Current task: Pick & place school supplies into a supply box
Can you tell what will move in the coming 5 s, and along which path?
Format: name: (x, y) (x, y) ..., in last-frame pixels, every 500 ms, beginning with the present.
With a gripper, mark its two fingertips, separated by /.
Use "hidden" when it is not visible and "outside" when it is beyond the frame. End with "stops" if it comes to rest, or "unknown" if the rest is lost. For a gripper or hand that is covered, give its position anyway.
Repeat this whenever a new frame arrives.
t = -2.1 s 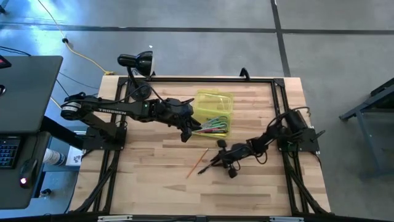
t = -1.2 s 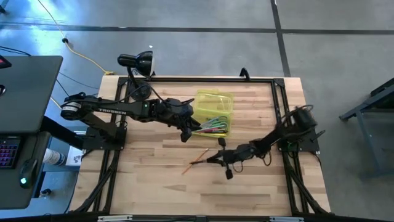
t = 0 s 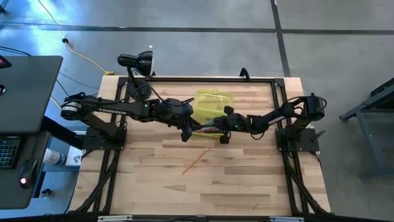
orange pencil: (195, 162) (195, 162) (195, 162) (195, 162) (197, 163) (197, 165) (195, 165) (199, 146) (204, 129) (211, 120) (211, 119)
robot's right gripper: (213, 125)/(213, 122) (206, 139)/(205, 135) (205, 161)/(204, 158) (196, 164)/(193, 159) (197, 166)/(194, 162) (198, 169)/(196, 166) (196, 168)/(196, 168) (192, 160)/(192, 160) (200, 130)/(200, 130) (212, 116)/(213, 116) (210, 117)/(210, 117)

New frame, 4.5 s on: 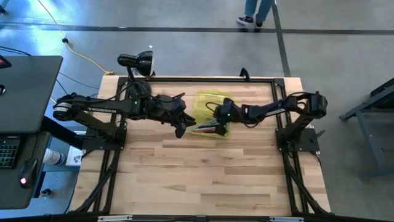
robot's left gripper: (195, 120)/(196, 124) (195, 120)/(196, 123) (195, 120)/(196, 123) (195, 120)/(196, 123) (195, 119)/(197, 123) (198, 113)/(199, 117) (193, 105)/(194, 105) (187, 100)/(187, 100) (191, 99)/(191, 99) (191, 98)/(191, 98) (192, 96)/(192, 96)
robot's right gripper: (213, 116)/(213, 116) (210, 117)/(210, 116) (210, 119)/(210, 117) (207, 117)/(208, 112) (221, 104)/(223, 101) (228, 95)/(228, 95) (229, 97)/(229, 97) (238, 101)/(238, 101) stops

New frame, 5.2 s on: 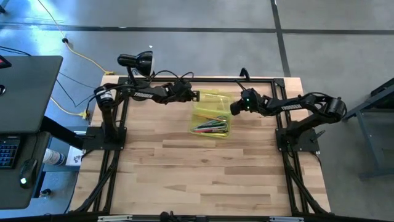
black and gray pen: (211, 128) (211, 128) (211, 128) (210, 128) (210, 128) (209, 128) (209, 128) (210, 131) (208, 135) (208, 140) (209, 145)
orange pencil: (212, 118) (212, 118) (211, 118) (211, 117) (210, 117) (210, 118) (210, 118) (211, 120) (210, 124) (211, 131) (212, 137)
translucent yellow supply box: (212, 114) (212, 114) (212, 114) (211, 114) (211, 113) (210, 113) (210, 112) (211, 114) (211, 120) (211, 126) (212, 133)
robot's left gripper: (193, 95)/(193, 95) (192, 98)/(192, 98) (195, 96)/(195, 96) (194, 96)/(195, 96) (195, 96)/(195, 96) (195, 95)/(195, 95) (194, 95)/(194, 95) (195, 96)/(195, 96) (193, 102)/(193, 102) (193, 108)/(193, 108) (192, 118)/(192, 118)
robot's right gripper: (237, 102)/(237, 102) (236, 103)/(236, 103) (236, 104)/(236, 104) (231, 104)/(231, 104) (231, 102)/(231, 102) (231, 102)/(231, 102) (230, 101)/(230, 101) (232, 101)/(232, 101) (232, 107)/(232, 107) (233, 114)/(233, 114) (236, 120)/(236, 120)

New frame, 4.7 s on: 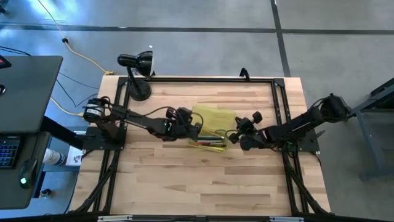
black and gray pen: (209, 142) (210, 147) (212, 152) (213, 153) (212, 154) stops
orange pencil: (212, 133) (212, 139) (214, 143) (215, 145) stops
translucent yellow supply box: (212, 129) (213, 135) (213, 142) (213, 146) (213, 147) (213, 149) stops
robot's left gripper: (193, 112)/(193, 112) (192, 120)/(192, 120) (193, 125)/(193, 125) (192, 130)/(192, 130) (189, 125)/(189, 125) (211, 126)/(211, 126) (208, 146)/(208, 146) (202, 149)/(202, 149) (203, 152)/(203, 152) (209, 157)/(209, 157) (206, 170)/(206, 170)
robot's right gripper: (233, 118)/(233, 118) (235, 123)/(235, 123) (236, 128)/(236, 128) (236, 132)/(236, 132) (236, 133)/(236, 133) (233, 135)/(233, 135) (233, 136)/(233, 136) (223, 153)/(223, 153) (219, 149)/(219, 149) stops

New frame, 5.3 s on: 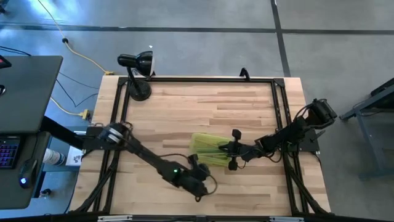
black and gray pen: (209, 154) (209, 154) (210, 153) (212, 150) (216, 146) stops
translucent yellow supply box: (211, 150) (211, 150) (212, 149) (214, 145) (219, 141) (219, 141) stops
robot's left gripper: (209, 172)/(209, 172) (210, 167)/(210, 167) (209, 163)/(209, 163) (210, 155)/(210, 156) (210, 153)/(210, 153) (207, 150)/(207, 150) (212, 146)/(212, 146) (215, 147)/(215, 147) (215, 146)/(215, 146) (210, 153)/(210, 153) (197, 143)/(198, 145)
robot's right gripper: (219, 148)/(219, 148) (218, 149)/(218, 149) (218, 149)/(218, 149) (218, 151)/(218, 151) (216, 141)/(216, 141) (233, 120)/(233, 120) (231, 124)/(231, 124) (224, 127)/(224, 127) (223, 128)/(223, 128) (224, 125)/(224, 125) (227, 118)/(227, 118)

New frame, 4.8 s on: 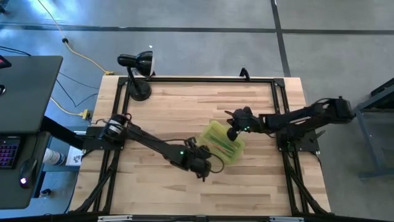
robot's left gripper: (204, 153)/(204, 154) (173, 118)/(174, 120) (148, 115)/(148, 116) (147, 121)/(147, 123) (149, 130)/(149, 131) (149, 127)/(149, 128) (153, 129)/(153, 130) stops
robot's right gripper: (226, 122)/(226, 122) (235, 119)/(235, 119) (254, 127)/(254, 127) (257, 142)/(257, 142) (255, 141)/(255, 141) (252, 133)/(252, 133) (249, 135)/(249, 135) (247, 129)/(247, 129) stops

